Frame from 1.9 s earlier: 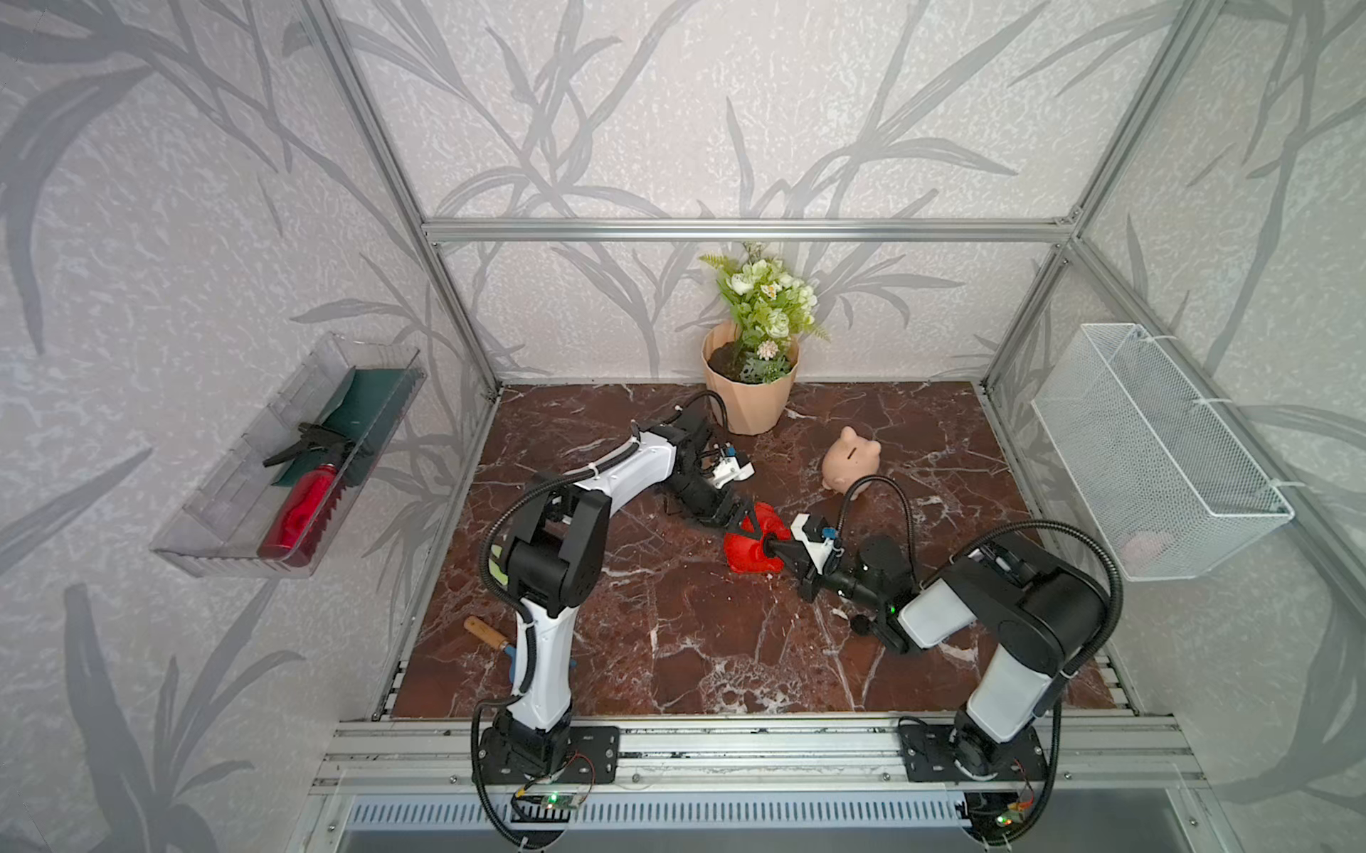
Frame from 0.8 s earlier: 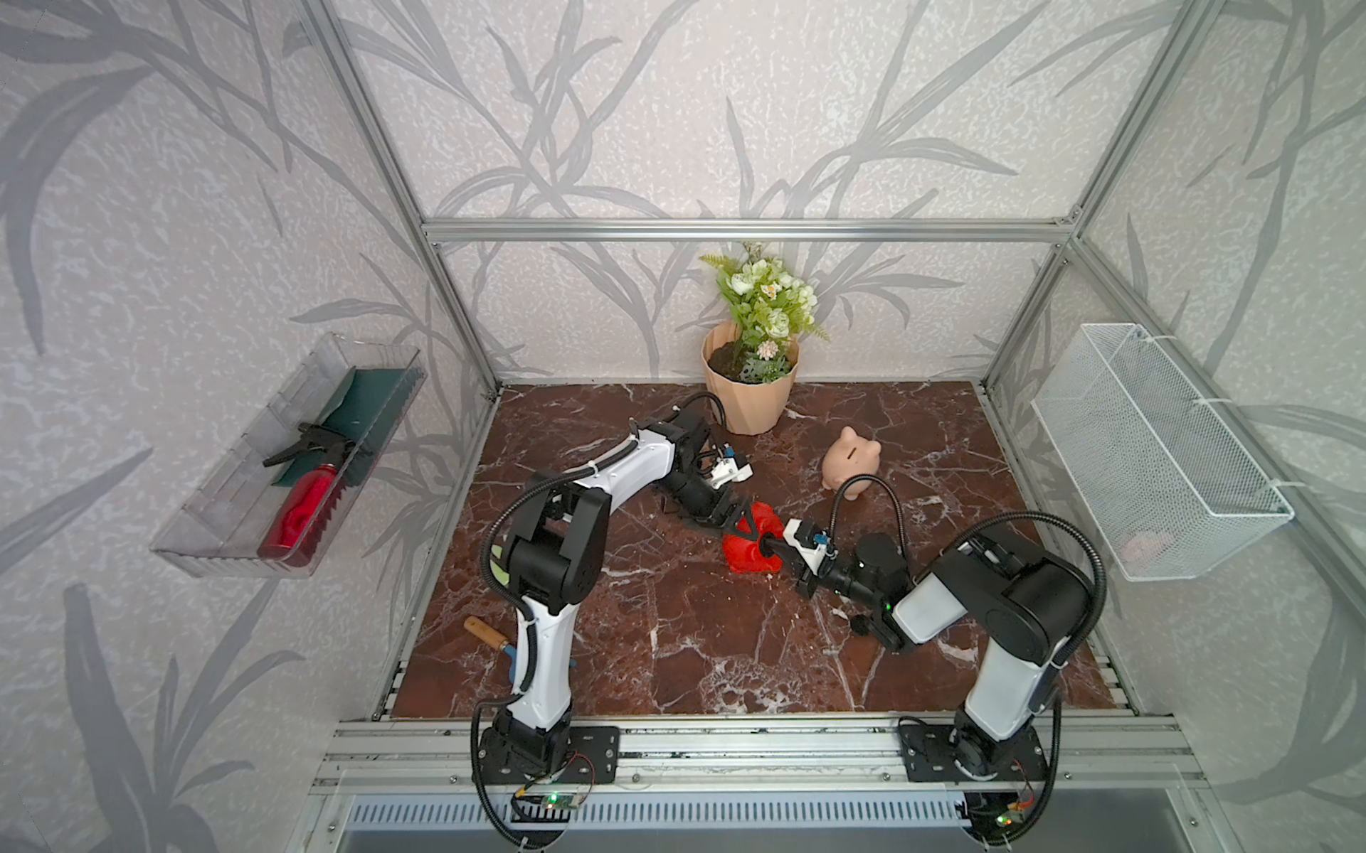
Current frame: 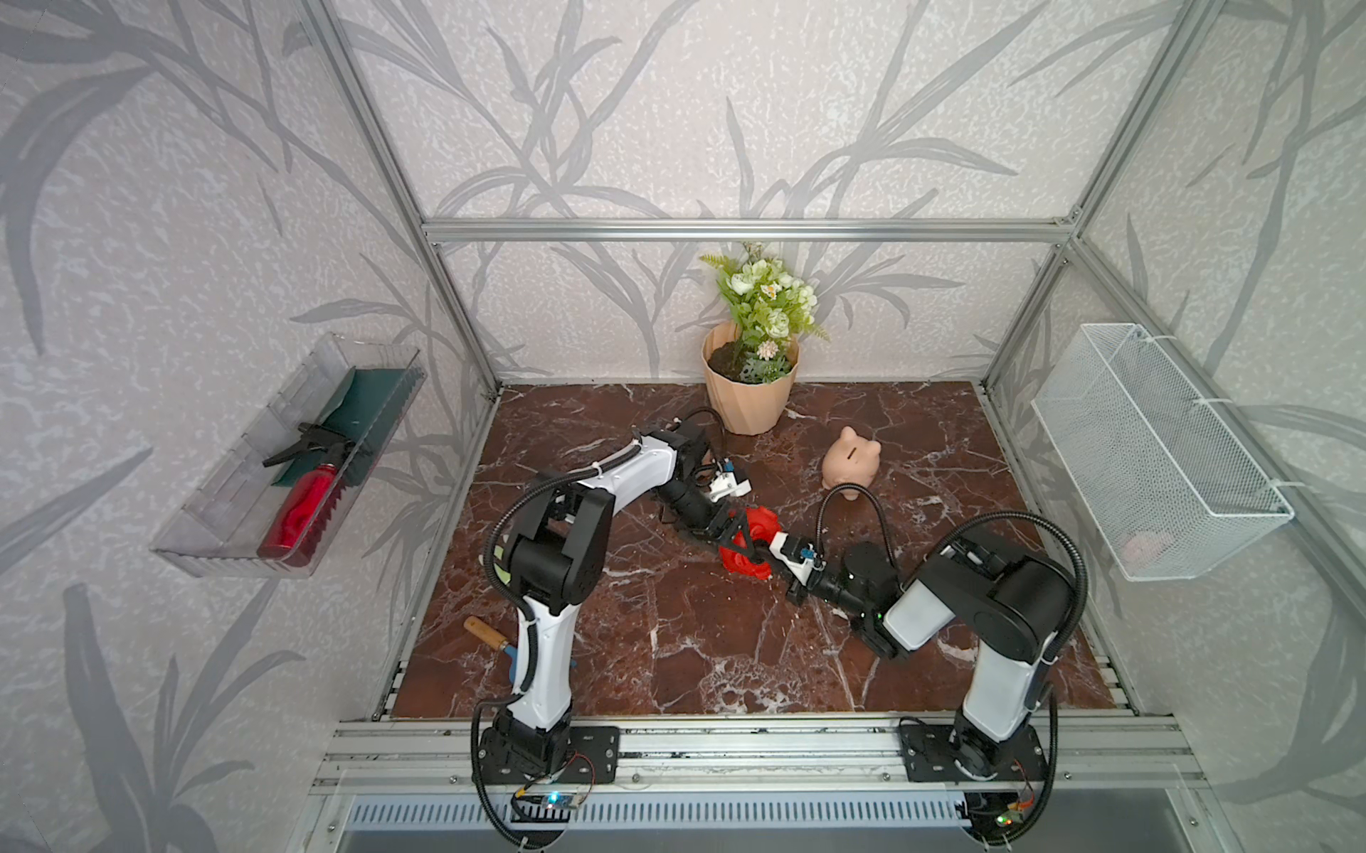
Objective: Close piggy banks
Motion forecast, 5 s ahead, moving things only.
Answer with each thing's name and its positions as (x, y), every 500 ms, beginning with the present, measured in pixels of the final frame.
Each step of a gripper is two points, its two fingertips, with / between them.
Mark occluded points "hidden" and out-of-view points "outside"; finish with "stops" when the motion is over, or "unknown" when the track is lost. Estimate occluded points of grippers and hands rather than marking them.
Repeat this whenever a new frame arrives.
left gripper: (734, 550)/(751, 537) (736, 558)/(753, 543) (738, 553)/(755, 540) (744, 528)/(760, 516) (753, 503)/(766, 484) (769, 518)/(786, 508) (770, 527)/(787, 516) stops

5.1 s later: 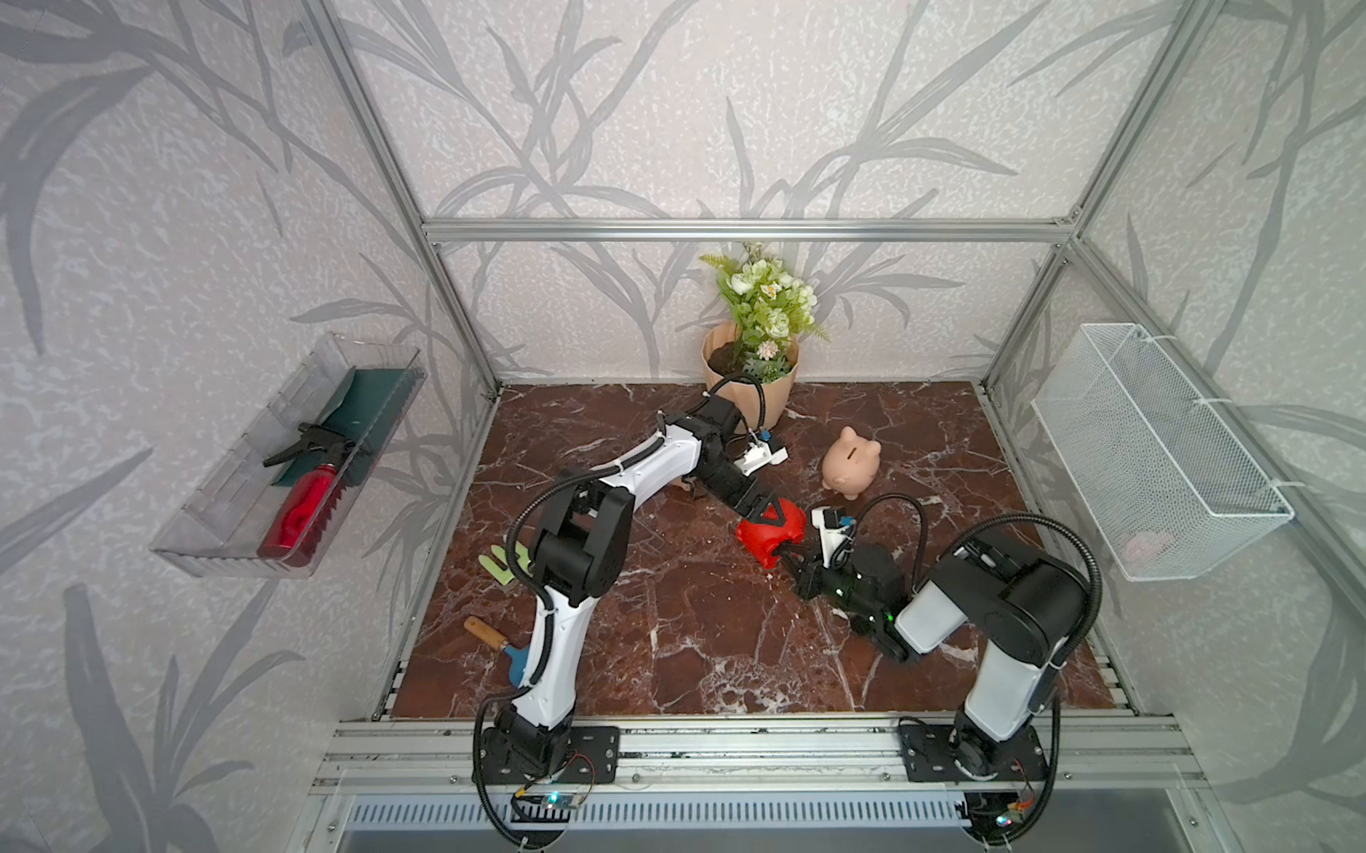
red piggy bank: (771, 529) (773, 529) (773, 529) (773, 529) (773, 529) (775, 531) (775, 533) hidden hidden hidden (754, 477)
left gripper: (768, 529)/(785, 518) (768, 529)/(785, 518) (768, 529)/(785, 518) (769, 530)/(787, 519) (771, 531)/(788, 520) (771, 532)/(789, 521) (773, 543)/(795, 529) (778, 561)/(805, 554) (776, 549)/(805, 543) (771, 519)/(801, 509) (787, 487)/(818, 484)
right gripper: (779, 554)/(785, 546) (780, 554)/(787, 546) (782, 554)/(788, 546) (783, 554)/(789, 546) (787, 554)/(792, 545) (807, 544)/(811, 535) (853, 514)/(857, 505) (881, 490)/(887, 482) (887, 486)/(893, 478) (890, 486)/(896, 478) (903, 487)/(909, 478)

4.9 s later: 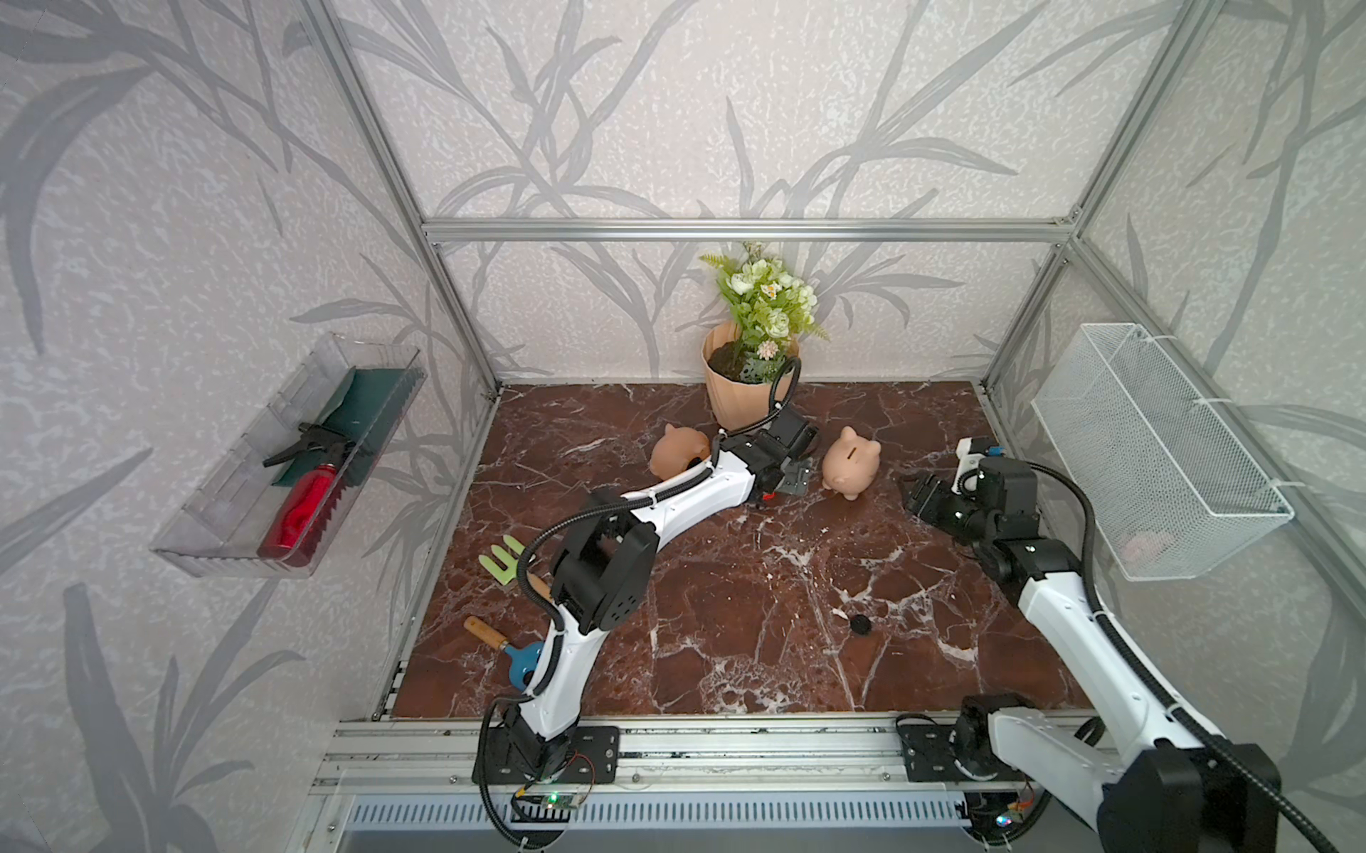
pink piggy bank: (850, 461) (850, 461) (850, 463) (851, 465) (849, 466) (837, 484) (807, 518) (779, 537) (751, 557) (744, 554) (746, 544)
left gripper: (771, 495)/(803, 493) (845, 458)/(875, 456) (848, 478)/(880, 473) (853, 480)/(883, 473) (848, 481)/(878, 474) (832, 497)/(864, 490) (803, 527)/(832, 520) (774, 538)/(799, 522) (745, 550)/(766, 525) (723, 547)/(745, 521) (715, 539)/(738, 515)
right gripper: (896, 486)/(903, 478) (926, 489)/(932, 480) (920, 493)/(926, 484) (916, 495)/(922, 486) (916, 495)/(922, 486) (916, 495)/(922, 486) (909, 514)/(916, 505) (881, 572)/(887, 560) (854, 629)/(858, 614) stops

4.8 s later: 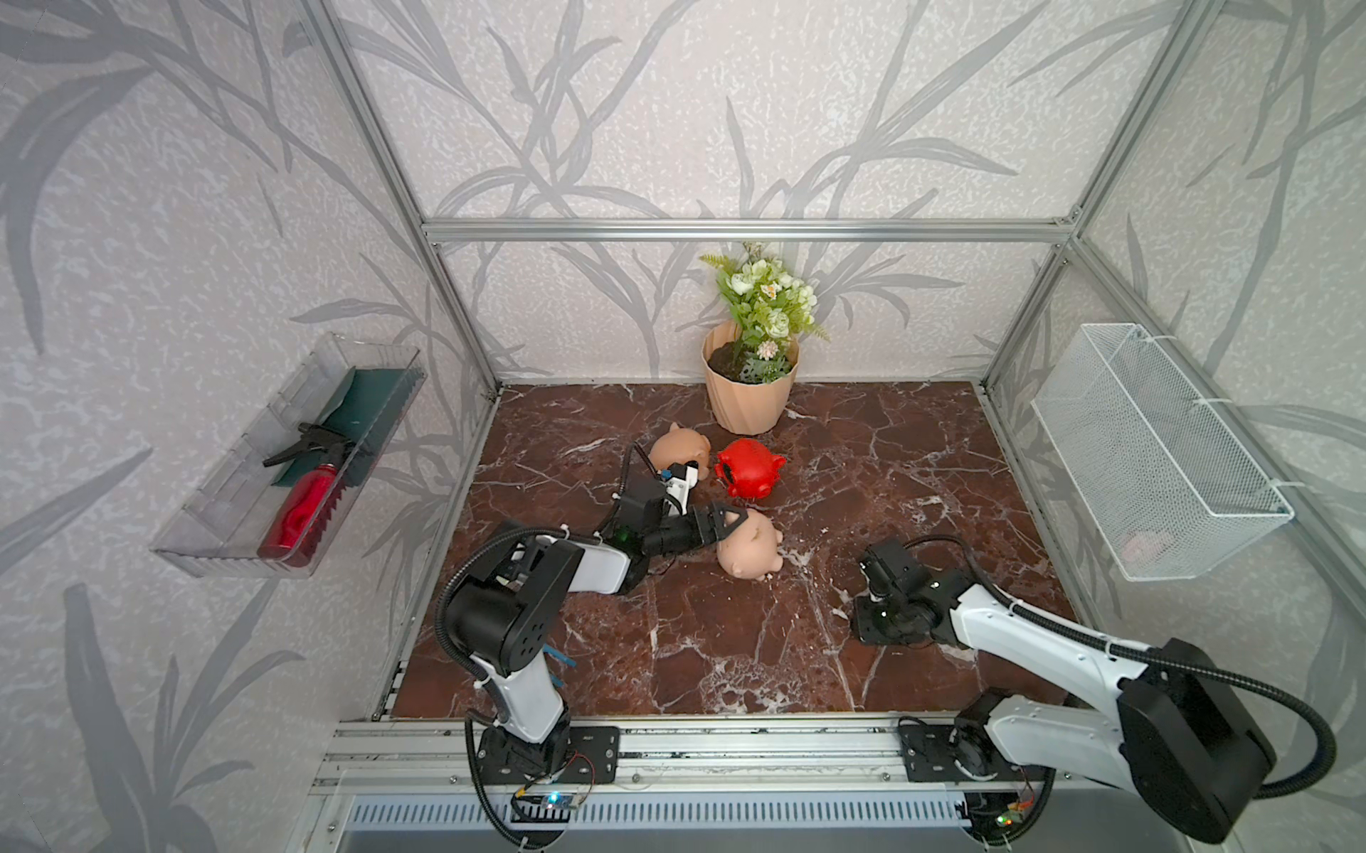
black round plug: (860, 625) hidden hidden hidden hidden hidden hidden (813, 574) stops
left gripper: (719, 540)/(745, 516) (709, 538)/(727, 514) (701, 537)/(718, 514) (700, 537)/(717, 514) (700, 537)/(717, 514) (706, 543)/(723, 518) (714, 549)/(731, 524) (722, 555)/(739, 530) (732, 569)/(749, 544) (738, 572)/(753, 546) (741, 559)/(760, 535)
right gripper: (856, 631)/(860, 618) (852, 629)/(857, 618) (850, 629)/(854, 618) (850, 629)/(854, 618) (846, 629)/(850, 618) (836, 616)/(841, 605) (825, 600)/(830, 589) (813, 583)/(820, 573) (805, 572)/(811, 561) stops

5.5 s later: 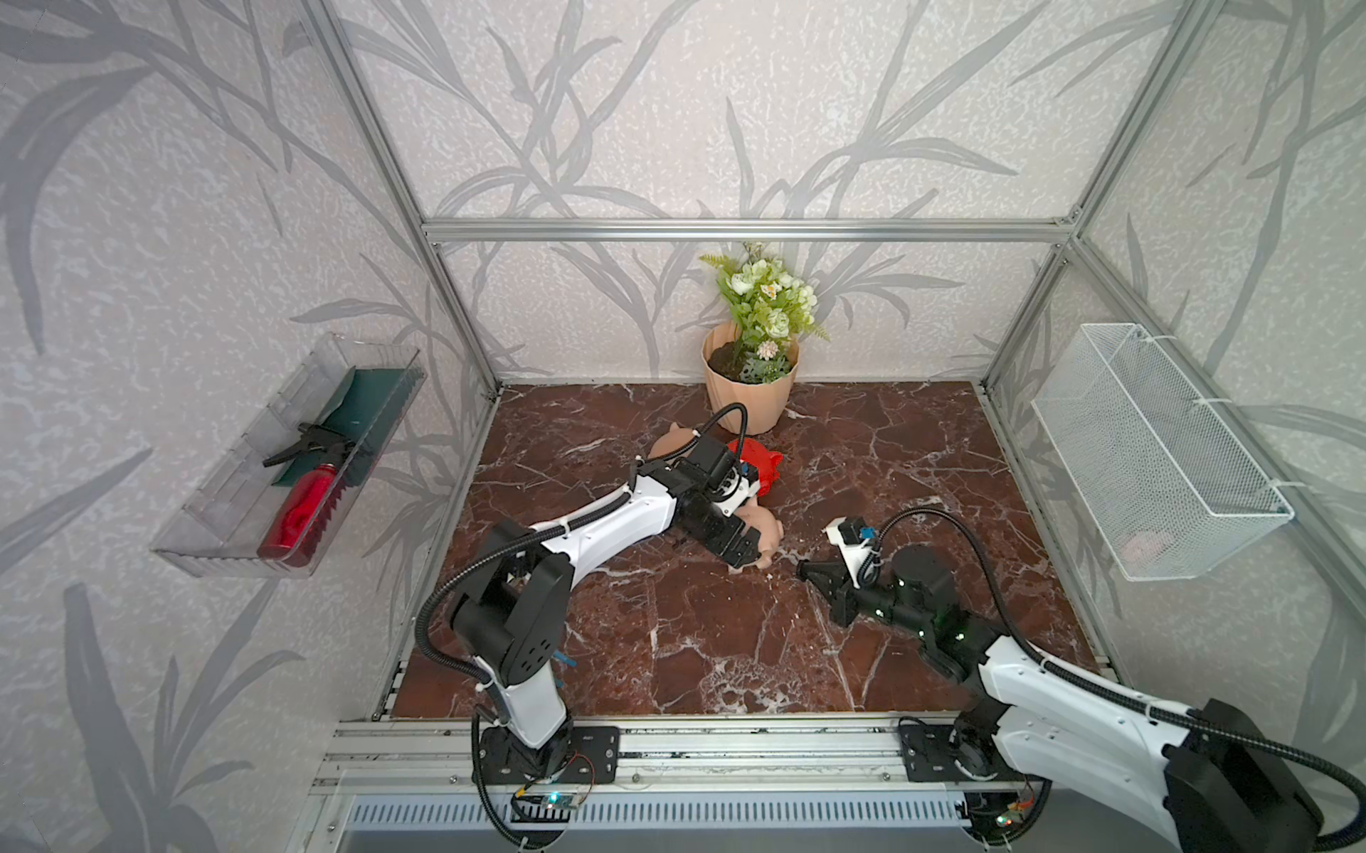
pink piggy bank: (749, 535) (747, 537) (747, 537) (738, 554) (734, 565) (734, 564) (737, 563) (738, 562) (746, 564) (754, 570) (755, 571)
black round plug: (805, 569) (805, 569) (807, 569) (809, 572) (809, 572) (810, 570) (810, 571) (804, 576) (793, 581) (771, 590) (771, 587)
left gripper: (741, 567)/(760, 548) (738, 561)/(760, 537) (760, 537)/(783, 525) (756, 554)/(779, 548) (741, 567)/(764, 559) (738, 577)/(760, 561) (737, 581)/(758, 563) (738, 576)/(759, 563) (743, 572)/(764, 564) stops
right gripper: (803, 576)/(809, 565) (803, 576)/(809, 565) (805, 574)/(811, 563) (807, 578)/(813, 567) (807, 578)/(813, 567) (808, 577)/(815, 566) (808, 577)/(814, 566) (802, 583)/(808, 572) (791, 588)/(797, 577) (771, 597)/(775, 586) (771, 593)/(775, 583)

